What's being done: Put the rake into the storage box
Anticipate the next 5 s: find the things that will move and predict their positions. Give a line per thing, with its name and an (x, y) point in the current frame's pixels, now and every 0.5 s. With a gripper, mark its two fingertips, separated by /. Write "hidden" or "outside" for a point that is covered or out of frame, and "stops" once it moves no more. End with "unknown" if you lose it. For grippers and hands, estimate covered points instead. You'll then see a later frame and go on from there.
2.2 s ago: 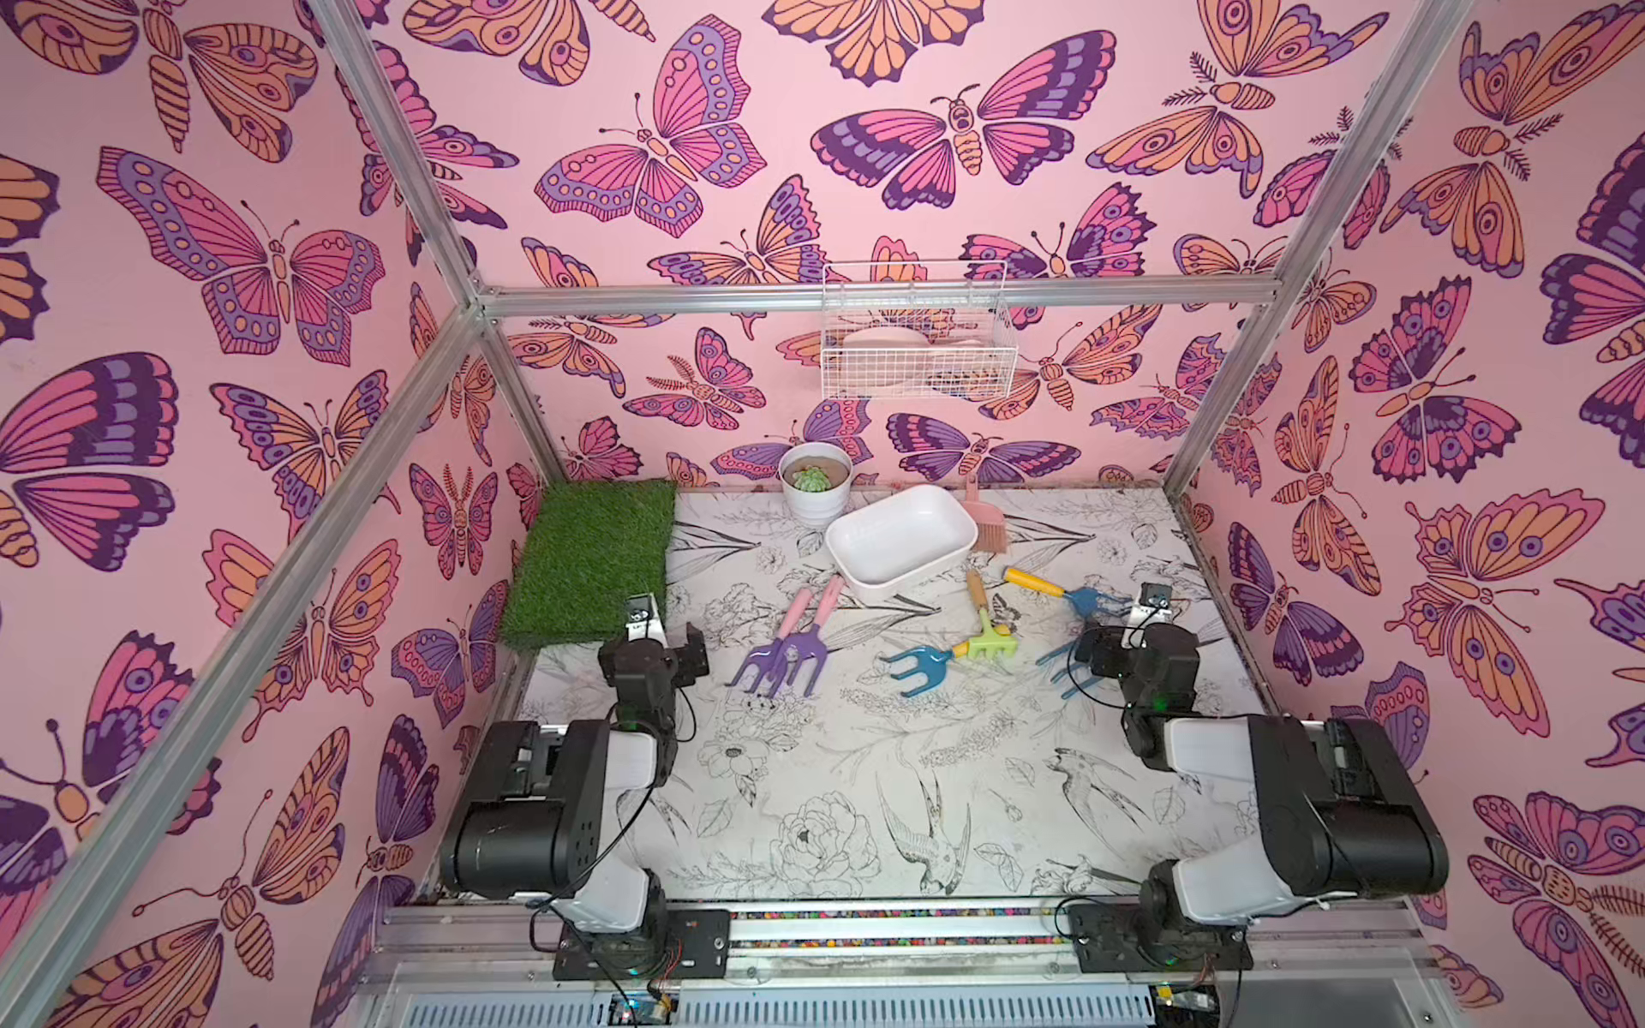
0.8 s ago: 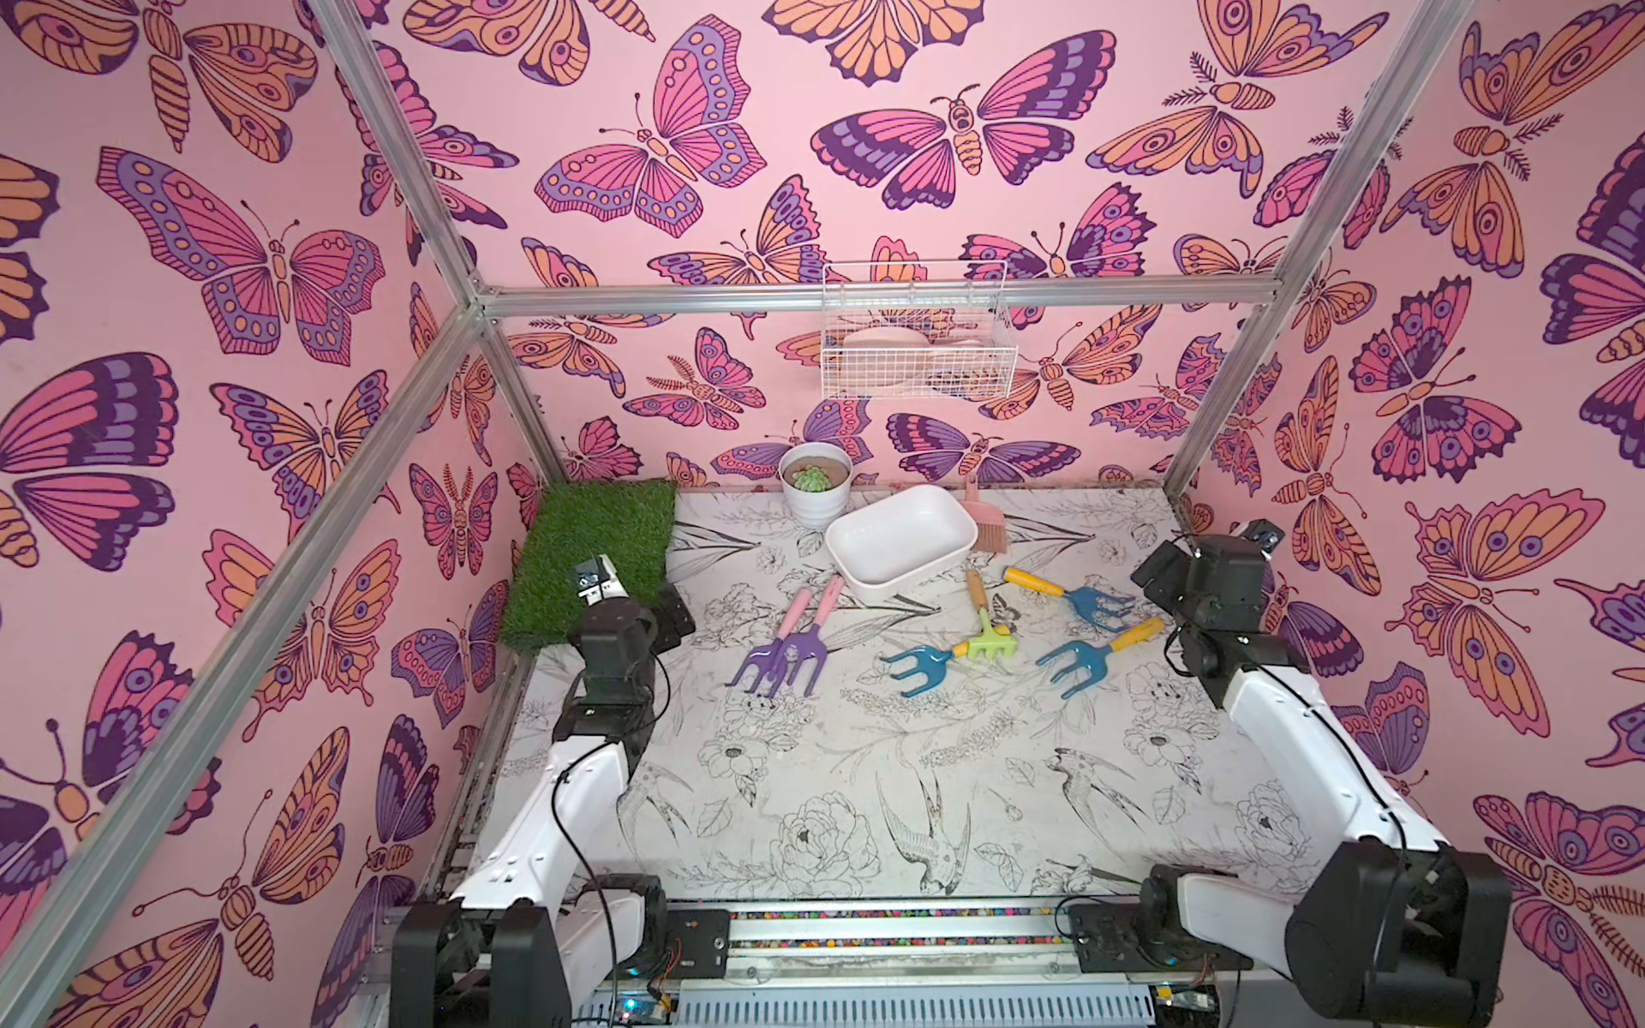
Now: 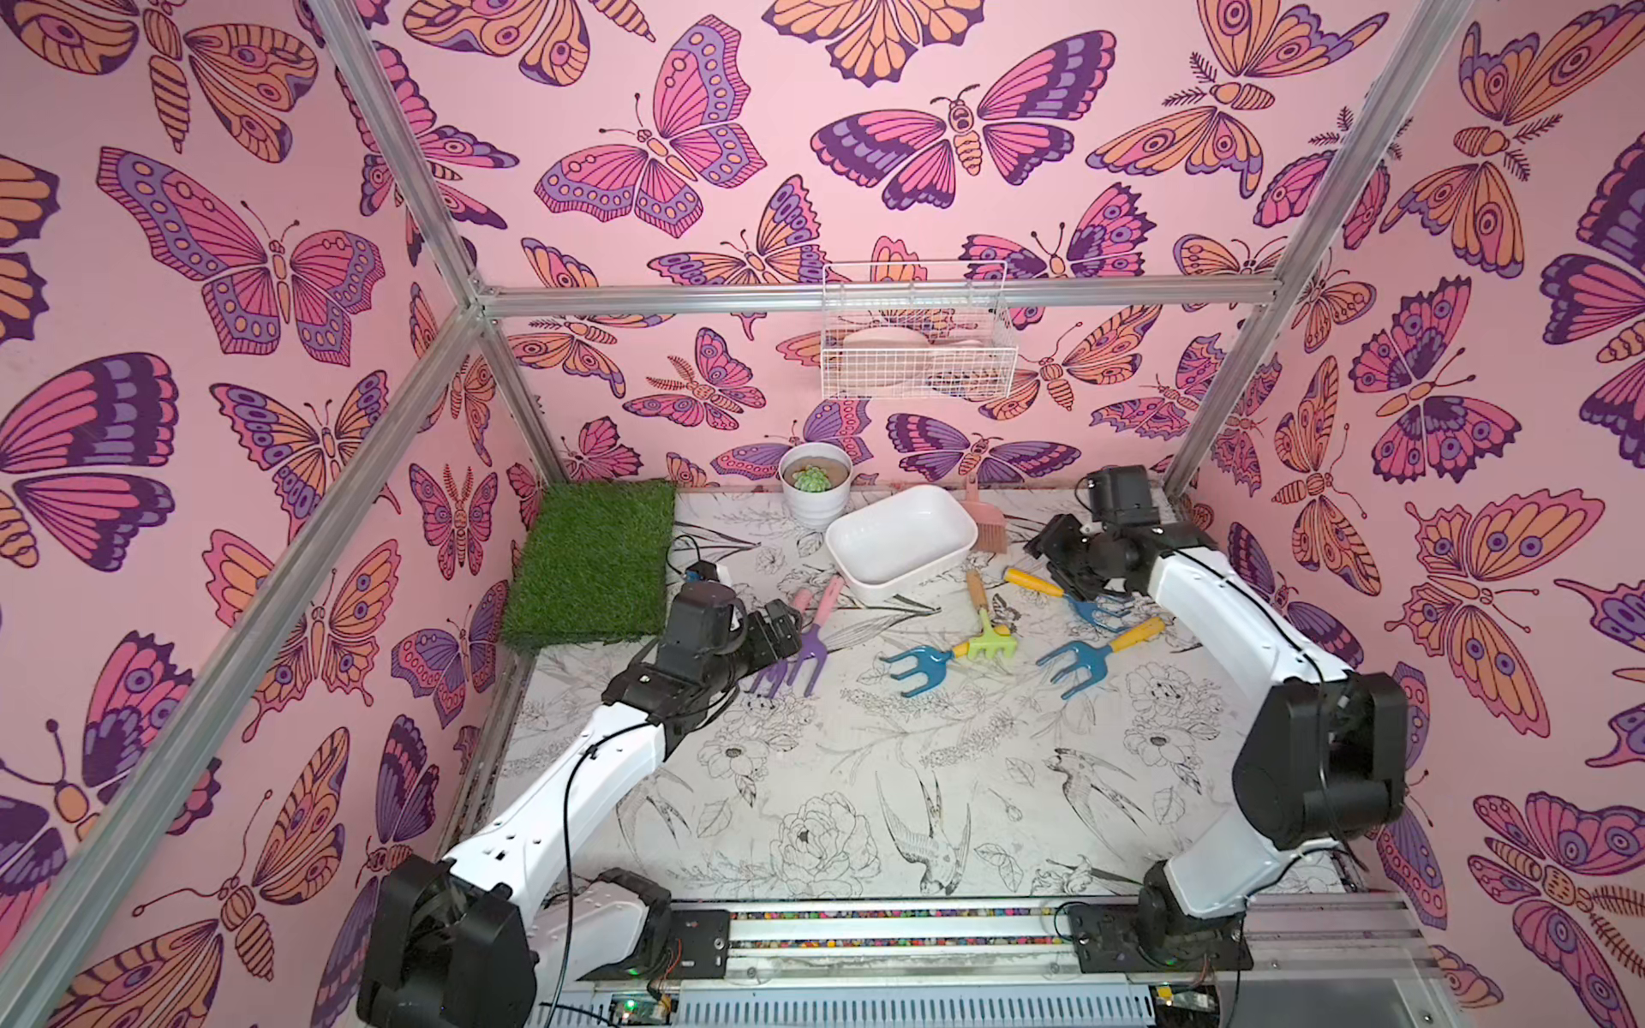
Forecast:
white storage box: (900, 540) (900, 540) (900, 540) (900, 540) (900, 539) (902, 532) (909, 541) (908, 650) (881, 765) (858, 770) (851, 768)
left gripper: (776, 612)/(799, 640) (759, 614)/(782, 647) (745, 619)/(769, 653) (739, 624)/(764, 657) (734, 629)/(760, 662) (731, 633)/(758, 666) (725, 633)/(753, 668) (714, 626)/(743, 664) (705, 620)/(736, 659) stops
right gripper: (1028, 550)/(1059, 524) (967, 531)/(994, 520) (954, 527)/(977, 545) (954, 535)/(971, 546) (954, 540)/(966, 547) (958, 536)/(968, 541) (970, 541)/(980, 545) (959, 616)/(969, 618) (921, 706)/(931, 706) (900, 710)/(919, 710) (906, 676)/(938, 677)

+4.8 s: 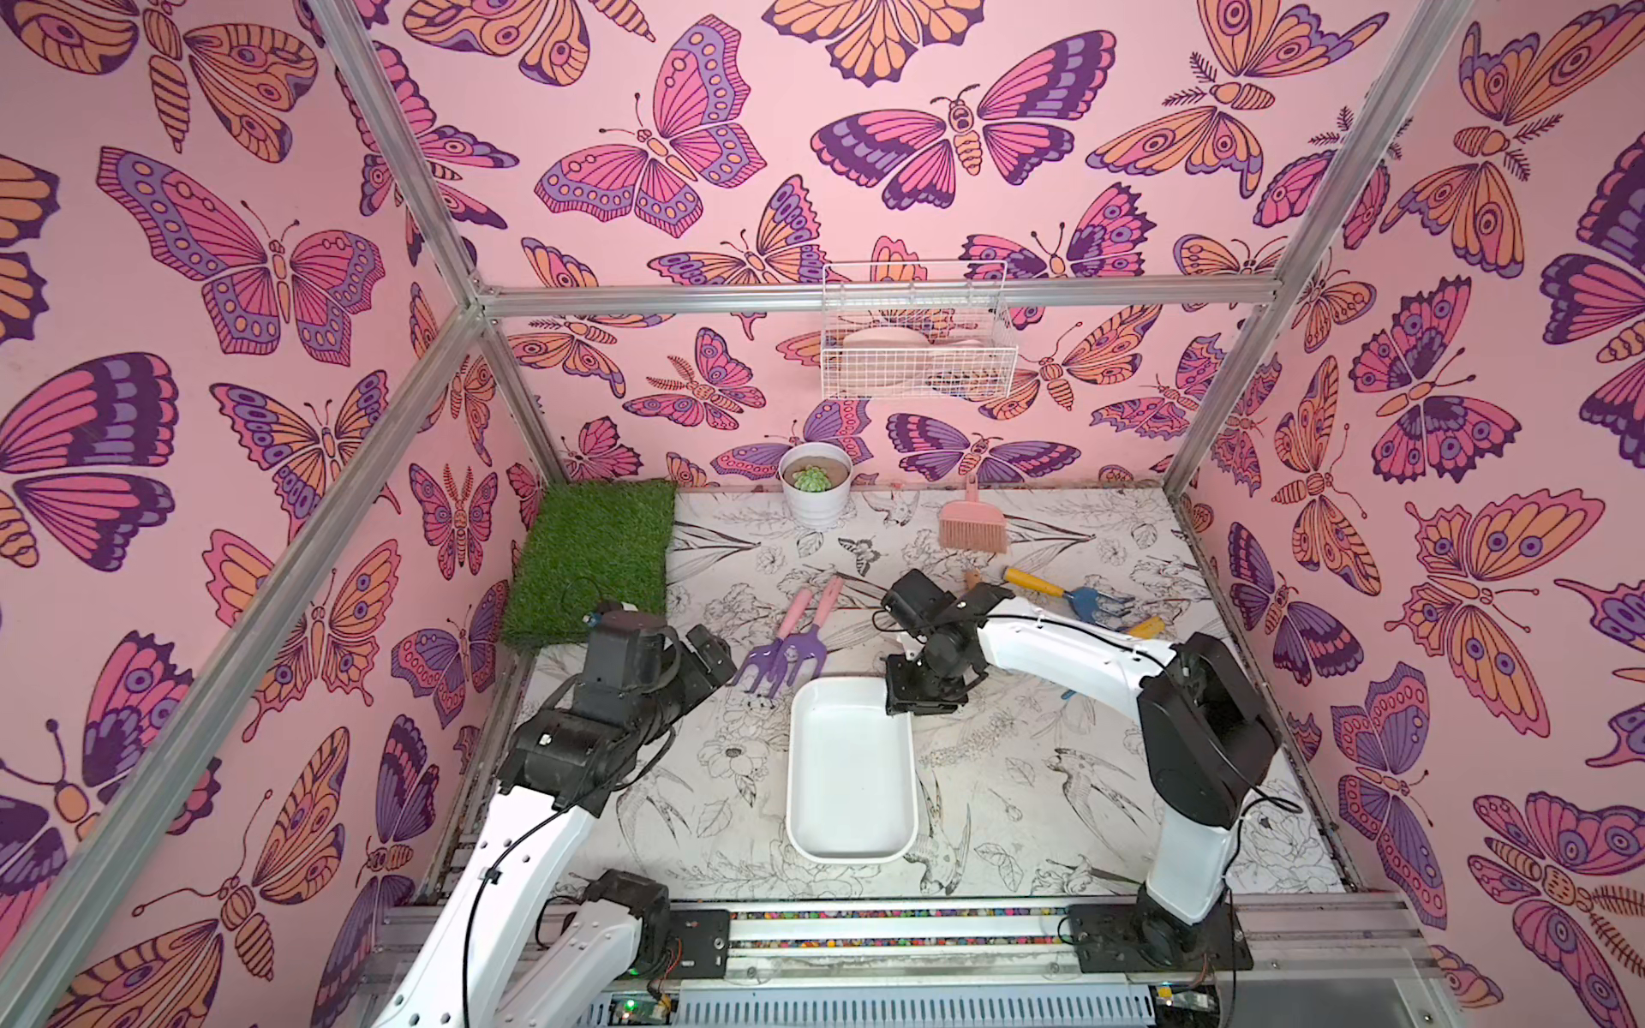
green rake with wooden handle: (984, 617) (984, 617) (984, 617) (984, 617) (985, 616) (990, 607) (996, 598) (952, 640) (864, 715) (833, 759) (829, 773)
left gripper: (702, 627)/(735, 671) (715, 595)/(746, 639) (729, 553)/(759, 595) (751, 555)/(777, 585) (764, 586)/(789, 614) (766, 590)/(792, 618) (768, 593)/(794, 621) (766, 614)/(790, 643) (734, 650)/(760, 683) (720, 681)/(748, 712) (720, 684)/(748, 714)
right gripper: (889, 707)/(920, 707) (932, 630)/(965, 632) (991, 585)/(1025, 588) (979, 576)/(1012, 578) (972, 578)/(1000, 580) (979, 572)/(1001, 574) (986, 567)/(1002, 567) (940, 606)/(955, 606) (854, 674)/(869, 674) (825, 721)/(840, 721) (820, 735)/(843, 736)

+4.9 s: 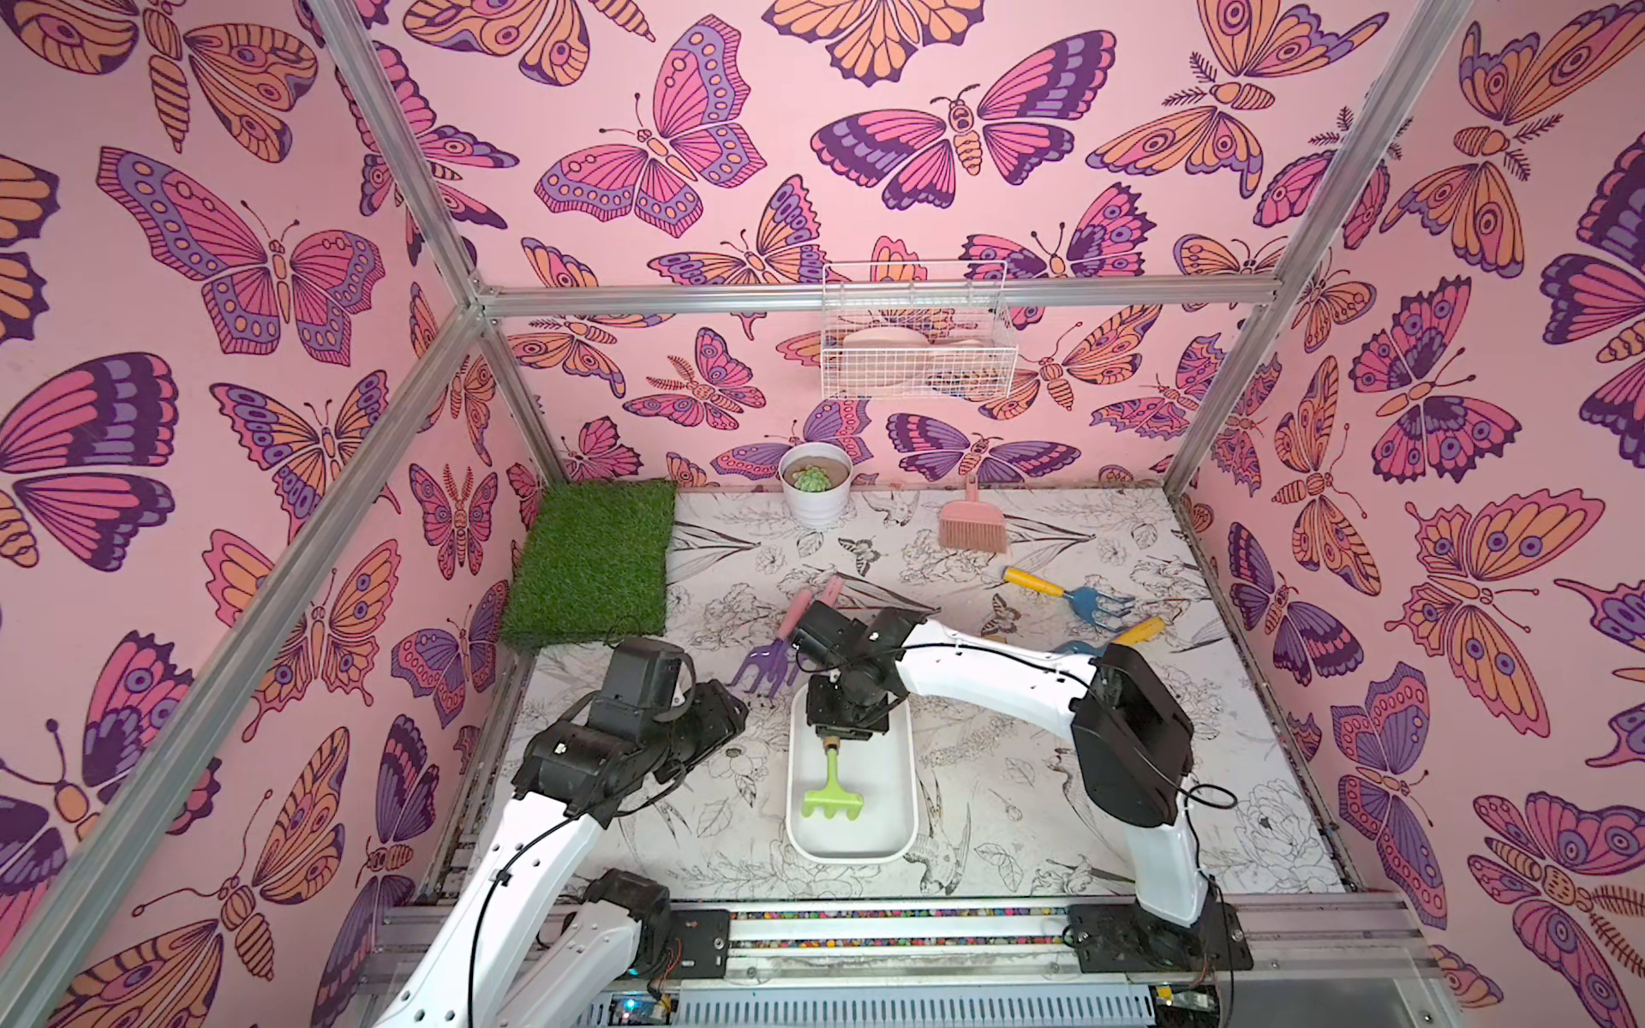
left gripper: (720, 684)/(748, 714) (720, 684)/(748, 714) (727, 659)/(754, 691) (737, 650)/(761, 684) (756, 655)/(777, 690) (767, 656)/(787, 692) (775, 651)/(795, 689) stops
right gripper: (822, 735)/(840, 735) (810, 735)/(851, 738) (844, 673)/(882, 678) (918, 642)/(949, 656) (972, 625)/(997, 652) (978, 619)/(1001, 652) (976, 624)/(995, 653) (980, 626)/(995, 653) (987, 629)/(996, 646) (990, 623)/(998, 636) (994, 598)/(1002, 610)

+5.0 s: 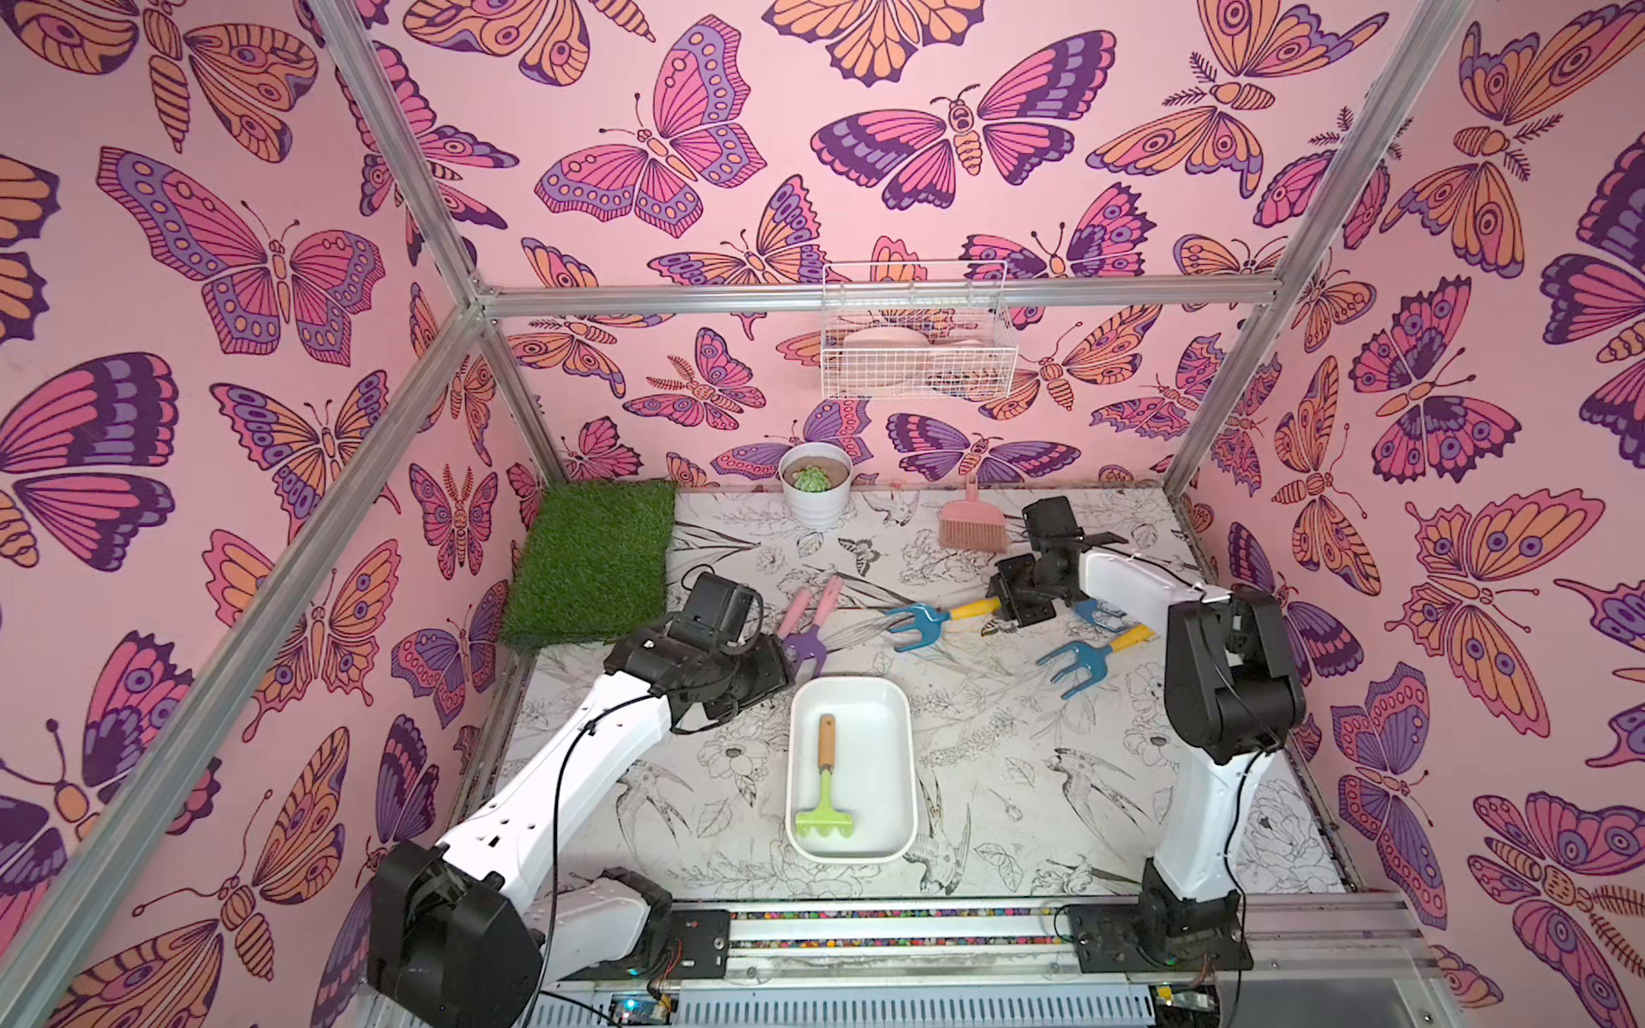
blue rake with yellow handle: (941, 619) (938, 647) (902, 716) (884, 758) (880, 760) (861, 781) stops
left gripper: (769, 642)/(789, 681) (764, 642)/(785, 681) (753, 662)/(776, 698) (743, 679)/(769, 715) (743, 683)/(769, 719) (745, 673)/(771, 710) (745, 635)/(766, 673) (769, 614)/(799, 633) (797, 599)/(835, 601) (811, 601)/(847, 609) (812, 606)/(846, 616)
right gripper: (995, 599)/(1002, 612) (975, 590)/(989, 599) (908, 638)/(923, 642) (876, 676)/(892, 676) (872, 678)/(890, 678) (872, 674)/(904, 680) (912, 620)/(941, 630) (959, 635)/(985, 648) (997, 652)/(1020, 668) (983, 658)/(1008, 673) (975, 663)/(1000, 676)

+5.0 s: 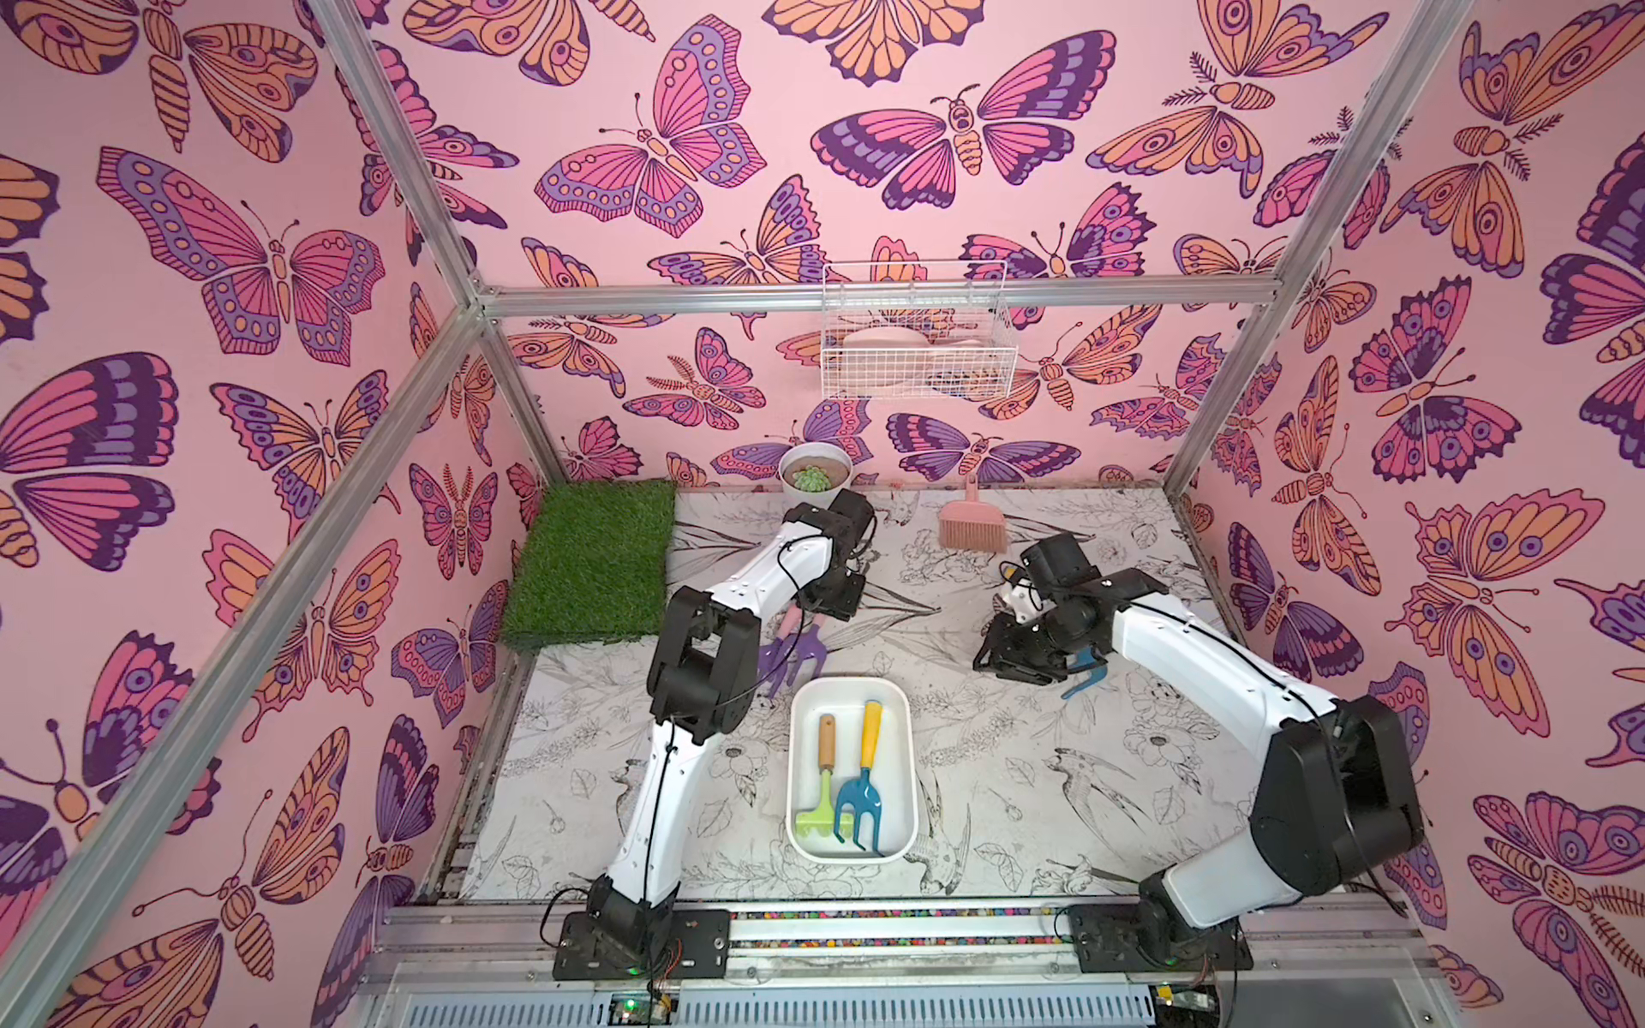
purple fork with pink handle: (810, 640) (810, 640) (812, 640) (806, 634) (813, 612) (802, 662) (810, 719) (844, 762) (863, 774) stops
left gripper: (812, 607)/(846, 617) (812, 610)/(840, 619) (816, 612)/(834, 617) (811, 603)/(827, 609) (810, 581)/(825, 584) (796, 627)/(811, 628) (804, 681)/(819, 681) (841, 726)/(856, 726) (857, 734)/(878, 734) (852, 731)/(888, 733) (824, 703)/(865, 704)
right gripper: (974, 663)/(1000, 676) (969, 661)/(994, 674) (966, 660)/(992, 673) (971, 660)/(996, 673) (970, 660)/(995, 675) (949, 664)/(975, 677) (939, 679)/(965, 693) (947, 709)/(973, 724) stops

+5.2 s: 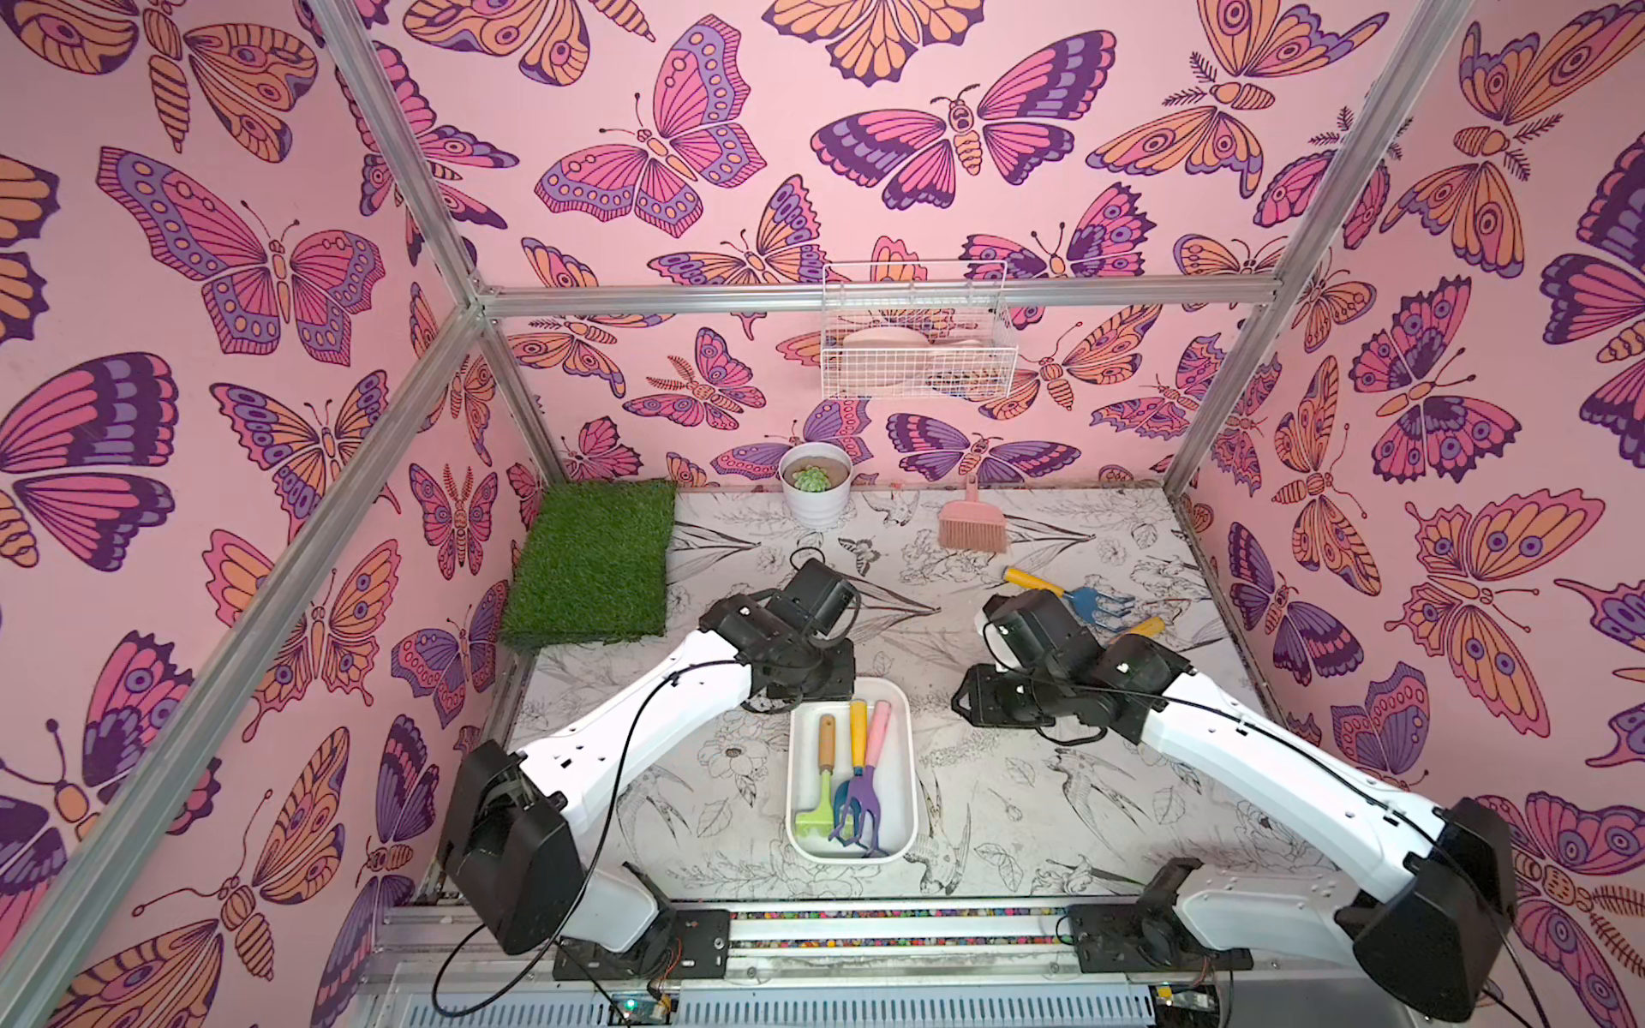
purple rake with pink handle: hidden hidden (774, 645) (774, 645) (774, 645) (774, 645) (774, 645) (776, 645) (779, 645) (794, 615) (828, 617)
left gripper: (810, 689)/(851, 689) (779, 657)/(819, 657) (754, 626)/(792, 627) (758, 601)/(797, 604) (763, 599)/(799, 607) (771, 614)/(805, 622) (773, 617)/(805, 624) (777, 618)/(801, 623) (781, 619)/(797, 622) (791, 586)/(806, 588) (820, 583)/(835, 583)
right gripper: (951, 704)/(977, 722) (952, 670)/(977, 688) (955, 638)/(978, 655) (961, 619)/(987, 632) (936, 609)/(966, 622) (925, 617)/(956, 630) (923, 622)/(954, 632) (925, 623)/(956, 633) (928, 625)/(959, 635) (927, 613)/(958, 626) (889, 604)/(923, 619)

